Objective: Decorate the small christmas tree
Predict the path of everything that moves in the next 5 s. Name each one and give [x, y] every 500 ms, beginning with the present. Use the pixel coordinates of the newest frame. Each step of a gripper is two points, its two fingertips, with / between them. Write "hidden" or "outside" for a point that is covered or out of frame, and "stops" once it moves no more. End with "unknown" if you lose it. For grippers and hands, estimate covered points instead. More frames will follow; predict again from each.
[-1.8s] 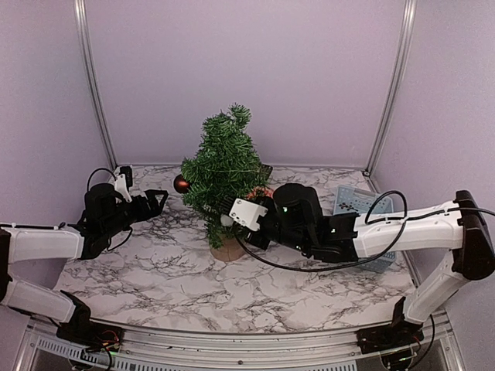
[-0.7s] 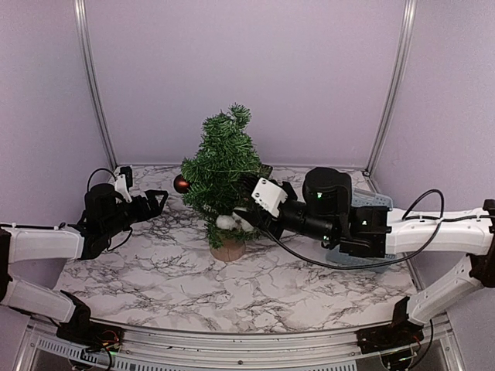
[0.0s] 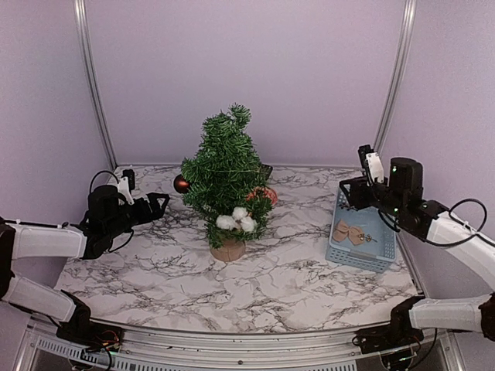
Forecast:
white cotton ornament: [237, 220] [237, 220] [237, 220] [228, 221] [215, 220] [199, 211] stops
beige burlap bow: [348, 233] [348, 233] [348, 233] [348, 233] [348, 233] [348, 233] [348, 233] [347, 232] [345, 228] [352, 213] [350, 200]
gold berry sprig: [367, 238] [367, 238] [367, 238] [367, 238] [367, 238] [367, 238] [366, 238] [365, 237] hidden [363, 219] [368, 223]
robot's left gripper: [147, 203]/[168, 197] [155, 208]/[176, 204] [185, 244]/[199, 242] [206, 241]/[213, 239] [216, 229]/[216, 229] [219, 222]/[221, 222] [200, 216]/[209, 213] [198, 214]/[207, 211] stops
robot's right gripper: [340, 184]/[353, 181] [347, 214]/[357, 216] [323, 202]/[331, 202] [316, 205]/[323, 206] [314, 205]/[320, 205] [312, 209]/[318, 209] [348, 209]/[355, 210] [350, 226]/[357, 226] [349, 229]/[349, 229] [354, 201]/[354, 201] [363, 207]/[363, 207]

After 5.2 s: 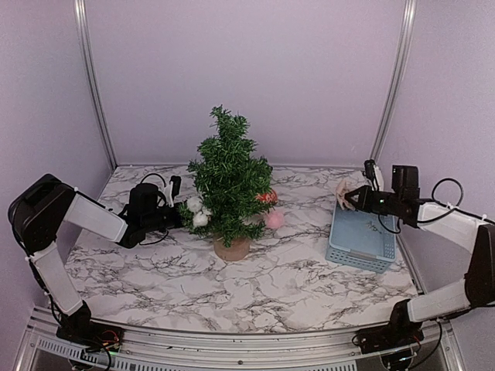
beige burlap bow: [344, 195] [348, 192] [306, 186] [273, 178] [257, 159] [256, 159] [256, 160] [255, 163] [256, 165] stops
robot's right gripper: [349, 195]/[349, 195] [353, 189]/[353, 189] [306, 189]/[306, 189] [278, 170]/[278, 170] [259, 157]/[259, 157] [255, 158]/[255, 158] [254, 166]/[255, 165] [254, 163]/[263, 153] [258, 159]/[266, 148] [247, 172]/[252, 165] [265, 151]/[274, 140]

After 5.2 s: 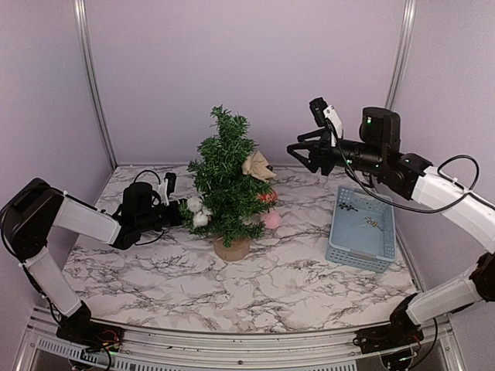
gold berry sprig: [373, 223] [373, 223] [373, 223] [375, 223] [375, 223] [373, 220] [347, 205] [321, 190] [287, 186] [257, 190] [242, 195]
robot's left gripper: [191, 209]/[202, 207] [188, 207]/[199, 205] [189, 208]/[200, 206] [189, 209]/[200, 207] [188, 208]/[199, 206] [188, 207]/[199, 205] [183, 204]/[194, 202] [165, 198]/[177, 195] [155, 172]/[166, 178] [210, 181]/[219, 202] [217, 184]/[227, 201]
robot's right gripper: [289, 149]/[299, 140] [355, 200]/[366, 199] [366, 214]/[376, 212] [372, 217]/[377, 216] [371, 216]/[375, 215] [370, 215]/[370, 215] [355, 185]/[355, 185] [319, 175]/[319, 175] [292, 172]/[292, 172] [252, 181]/[252, 181] [240, 187]/[240, 187]

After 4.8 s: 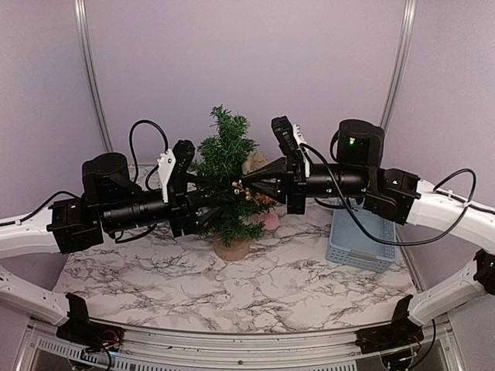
gold berry sprig: [243, 191] [239, 202] [227, 195] [205, 181] [169, 143] [194, 141] [208, 143] [209, 143] [208, 144] stops
robot's left gripper: [217, 186]/[227, 203] [225, 189]/[233, 202] [231, 198]/[233, 201] [196, 177]/[196, 178] [160, 142]/[161, 143] [188, 129]/[188, 129] [200, 140]/[201, 141] [205, 143]/[206, 143] [206, 144]/[208, 145] [196, 138]/[207, 144] [168, 133]/[186, 139]
robot's right gripper: [243, 182]/[243, 182] [236, 192]/[236, 192] [235, 194]/[235, 194] [243, 195]/[248, 166] [254, 186]/[264, 156] [255, 184]/[266, 155] [251, 184]/[262, 156] [249, 185]/[260, 158] [250, 184]/[260, 156] [251, 183]/[262, 156] [295, 164]/[311, 150]

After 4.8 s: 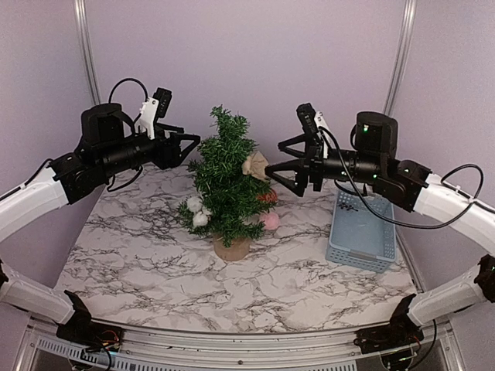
red berry sprig: [347, 207] [347, 207] [347, 207] [346, 207] [345, 208] [344, 208] [341, 220] [340, 223] [342, 219] [346, 198] [328, 151]
robot's left gripper: [182, 132]/[199, 140] [154, 141]/[173, 141] [157, 150]/[175, 149] [158, 151]/[176, 150] [158, 151]/[176, 150] [158, 151]/[176, 150] [159, 150]/[177, 149] [160, 152]/[178, 151] [160, 153]/[178, 152] [146, 149]/[164, 148] [149, 139]/[164, 146]
robot's right gripper: [266, 170]/[279, 147] [335, 167]/[353, 167] [346, 199]/[360, 199] [344, 208]/[357, 207] [341, 207]/[353, 205] [343, 212]/[348, 211] [338, 230]/[351, 227] [335, 223]/[345, 221] [338, 224]/[341, 223] [342, 191]/[343, 191] [324, 150]/[325, 149]

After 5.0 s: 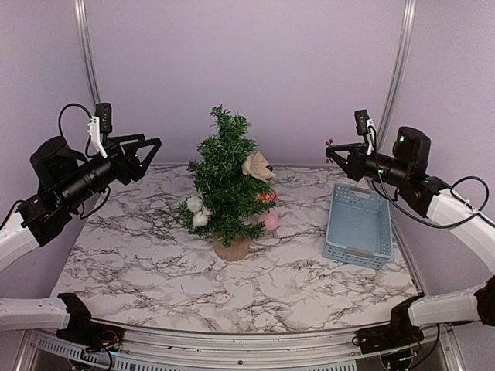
red berry sprig: [329, 151] [298, 151] [260, 186] [255, 194] [249, 201] [242, 208] [255, 225] [257, 225] [256, 229] [257, 230] [260, 223]
robot's left gripper: [144, 138]/[160, 142] [200, 172]/[212, 196] [236, 193]/[249, 219] [244, 197]/[251, 211] [250, 205]/[251, 206] [241, 223]/[241, 224] [248, 241]/[248, 242] [249, 241]/[249, 242] [250, 243]/[250, 244] [242, 226]/[245, 244] [205, 188]/[218, 212]
robot's right gripper: [326, 151]/[327, 150] [295, 152]/[295, 151] [257, 190]/[256, 188] [254, 195]/[252, 193] [254, 197]/[250, 191] [262, 208]/[254, 185] [263, 229]/[256, 207] [259, 233]/[256, 223] [257, 232]/[254, 221] [257, 223]/[256, 223] [262, 217]/[262, 217]

